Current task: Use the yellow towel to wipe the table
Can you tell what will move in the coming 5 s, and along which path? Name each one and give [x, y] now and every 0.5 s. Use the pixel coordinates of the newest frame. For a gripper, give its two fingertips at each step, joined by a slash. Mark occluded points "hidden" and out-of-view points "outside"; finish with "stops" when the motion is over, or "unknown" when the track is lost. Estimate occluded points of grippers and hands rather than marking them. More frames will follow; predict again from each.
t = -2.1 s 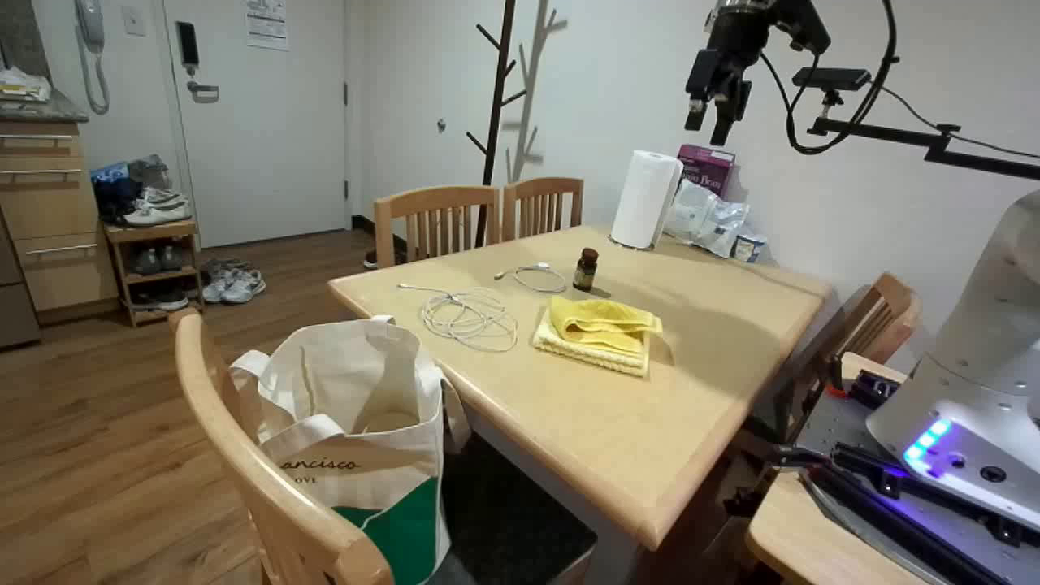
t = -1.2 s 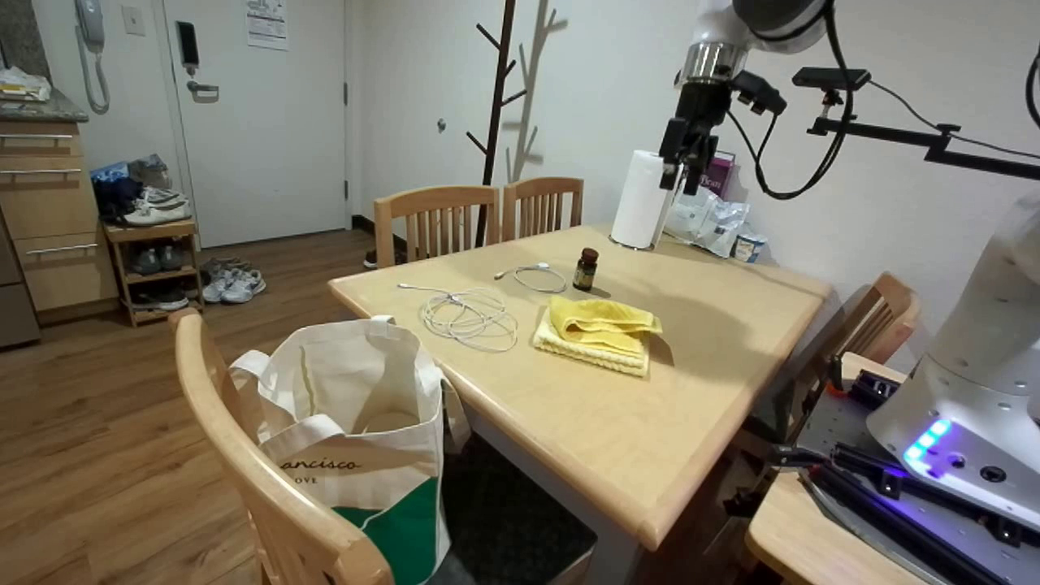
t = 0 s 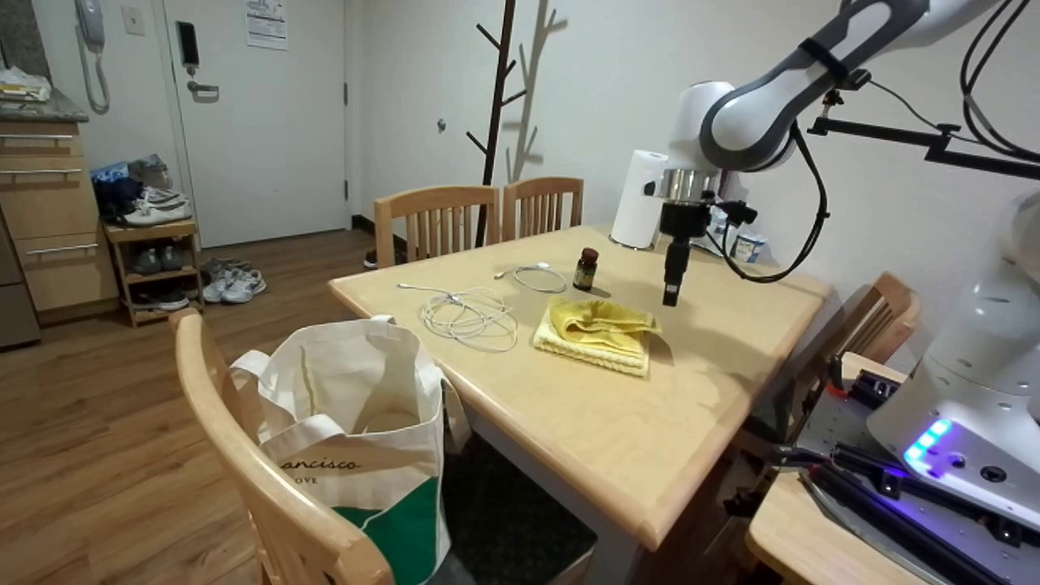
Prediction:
yellow towel: [596, 333] [597, 333] [597, 333] [599, 333] [611, 329] [626, 315] [642, 304] [635, 313] [634, 341] [651, 353] [673, 334]
gripper: [673, 294]/[669, 305] [639, 307]/[637, 328] [627, 314]/[627, 339] [628, 327]/[627, 352] [635, 340]/[633, 351] [656, 334]/[653, 339] [669, 323]/[664, 325] [665, 330]/[660, 331] [674, 370]/[672, 373] [692, 372]/[690, 375] [708, 356]/[703, 357]

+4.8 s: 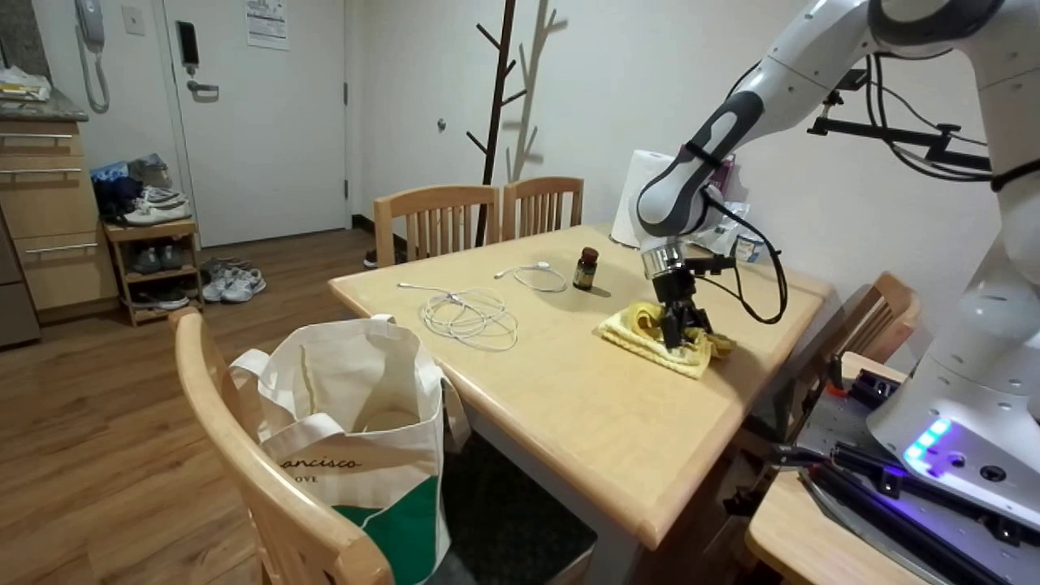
yellow towel: [663, 338] [689, 327] [679, 332] [671, 336] [645, 349] [642, 365] [660, 341] [697, 327] [668, 329] [622, 333] [605, 328]
gripper: [700, 361]/[696, 363] [717, 351]/[711, 350] [709, 358]/[704, 358] [702, 361]/[697, 363] [678, 371]/[674, 374] [675, 392]/[673, 396] [687, 369]/[682, 371] [719, 354]/[712, 353] [689, 346]/[683, 345] [643, 353]/[639, 355] [636, 350]/[632, 352]

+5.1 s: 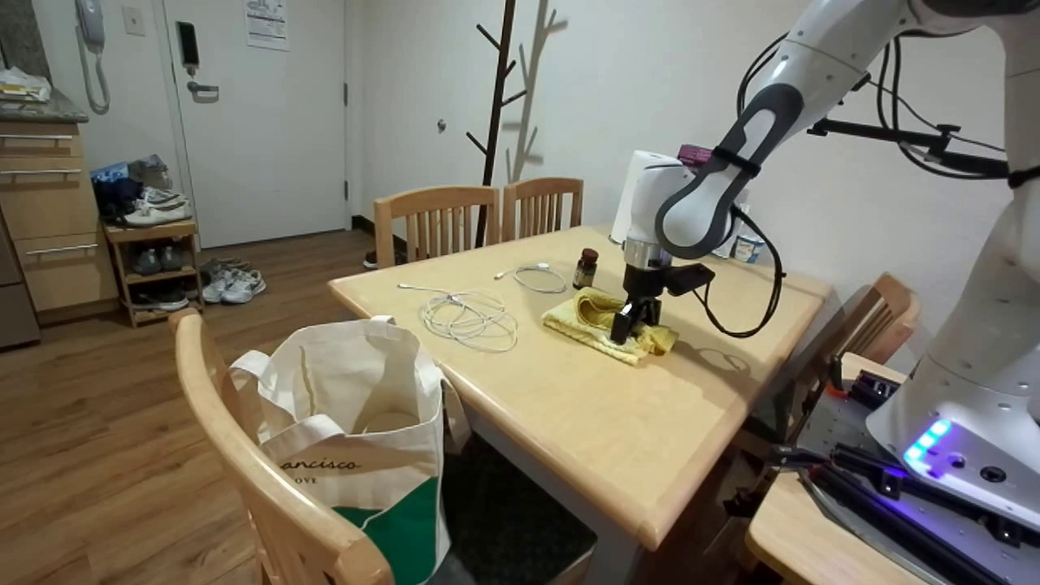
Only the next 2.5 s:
yellow towel: [605, 325] [635, 304] [634, 308] [632, 314] stops
gripper: [635, 349]/[630, 352] [655, 325]/[649, 327] [688, 322]/[682, 322] [668, 329]/[654, 330] [654, 313]/[630, 319] [684, 285]/[664, 297]

